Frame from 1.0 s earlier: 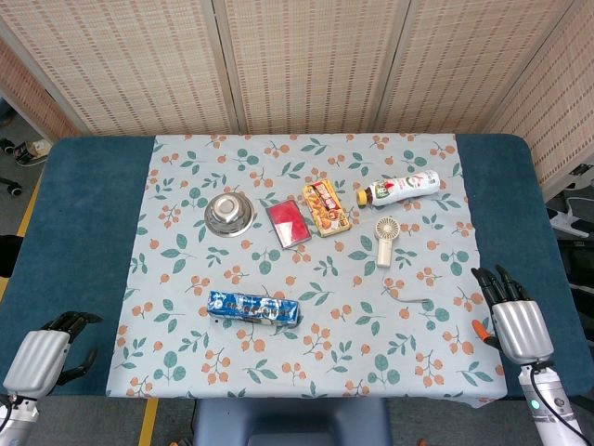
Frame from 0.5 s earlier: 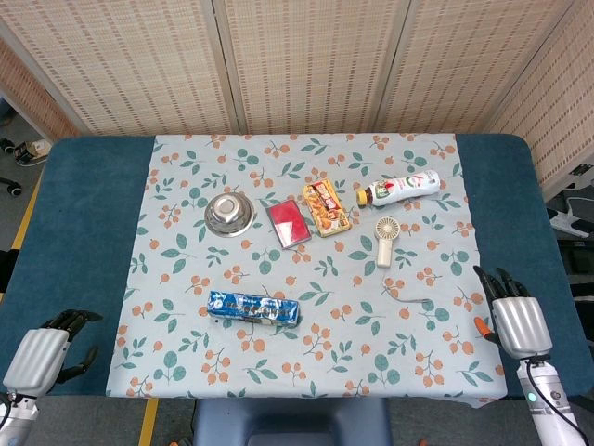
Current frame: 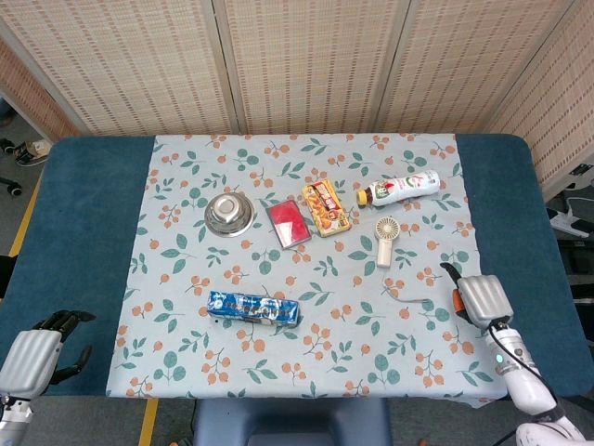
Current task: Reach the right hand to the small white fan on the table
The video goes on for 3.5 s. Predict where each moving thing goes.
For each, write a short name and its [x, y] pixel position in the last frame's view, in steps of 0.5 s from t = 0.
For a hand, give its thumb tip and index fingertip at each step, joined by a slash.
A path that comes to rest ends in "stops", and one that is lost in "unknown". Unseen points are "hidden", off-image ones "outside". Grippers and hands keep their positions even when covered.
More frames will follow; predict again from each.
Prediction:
right robot hand: [456, 291]/[441, 265] [417, 280]/[402, 254] [399, 272]/[386, 245] [398, 267]/[386, 242] [398, 266]/[387, 241] [399, 267]/[387, 241] stops

